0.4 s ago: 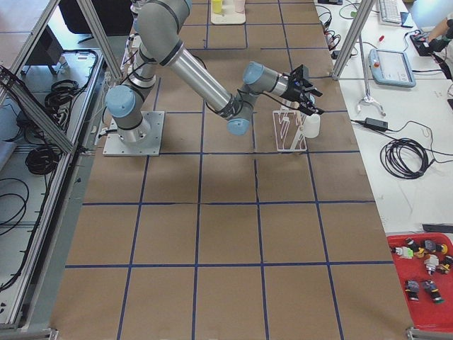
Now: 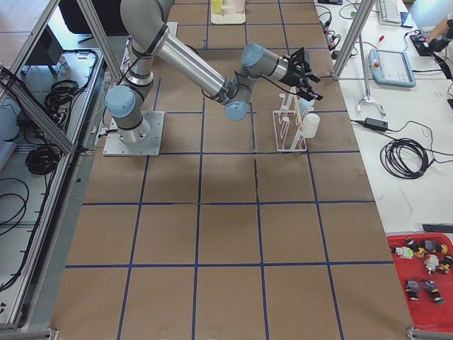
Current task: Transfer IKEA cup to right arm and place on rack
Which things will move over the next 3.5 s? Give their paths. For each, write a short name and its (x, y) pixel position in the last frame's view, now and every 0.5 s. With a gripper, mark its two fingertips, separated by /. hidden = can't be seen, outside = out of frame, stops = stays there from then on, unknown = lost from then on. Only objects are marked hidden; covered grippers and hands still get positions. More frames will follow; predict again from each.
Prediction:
robot's right gripper: (321, 83)/(323, 99) (305, 68)/(307, 84) (276, 53)/(278, 69) (252, 46)/(253, 62) (244, 38)/(243, 52) stops

